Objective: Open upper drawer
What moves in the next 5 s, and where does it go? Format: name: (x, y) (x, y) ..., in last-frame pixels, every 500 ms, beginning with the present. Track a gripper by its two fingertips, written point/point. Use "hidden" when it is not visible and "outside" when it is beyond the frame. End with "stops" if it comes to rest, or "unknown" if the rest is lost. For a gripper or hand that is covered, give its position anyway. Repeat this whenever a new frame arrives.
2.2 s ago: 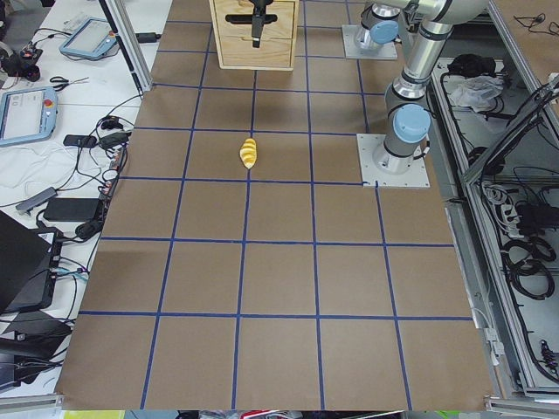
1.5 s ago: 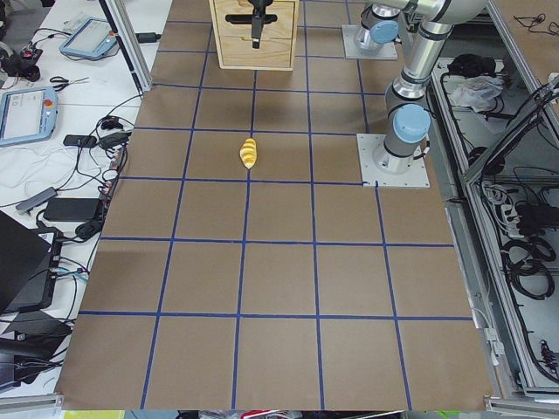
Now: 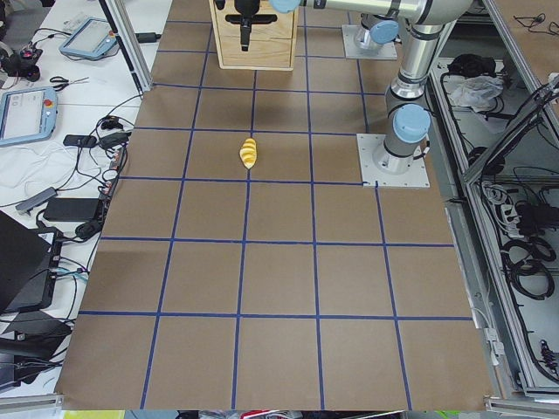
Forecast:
robot's left gripper: (245, 51)/(247, 32) (237, 49)/(237, 30) (241, 44)/(241, 25) (247, 40)/(247, 20) (249, 39)/(250, 20) (250, 40)/(251, 21) (250, 41)/(250, 22) (249, 43)/(250, 23) (249, 43)/(251, 24) (248, 44)/(251, 25) (246, 47)/(249, 28)

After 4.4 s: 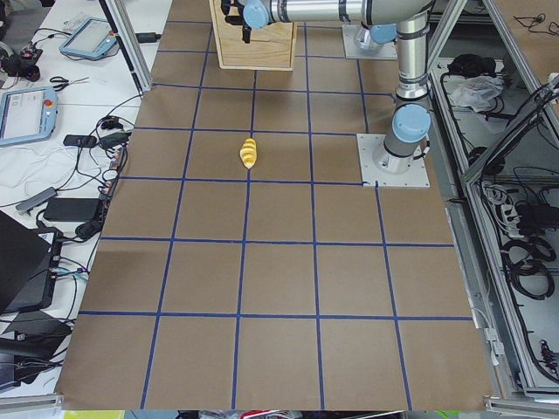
wooden upper drawer with black handle: (255, 15) (255, 17) (254, 20) (254, 22) (254, 25) stops
robot's left gripper: (248, 44)/(251, 25) (246, 46)/(249, 28) (244, 50)/(248, 32) (243, 55)/(247, 37) (244, 58)/(247, 40) (245, 61)/(248, 43) (245, 64)/(248, 45) (245, 65)/(247, 46) (248, 69)/(250, 51) (261, 52)/(263, 37) (262, 51)/(264, 36)

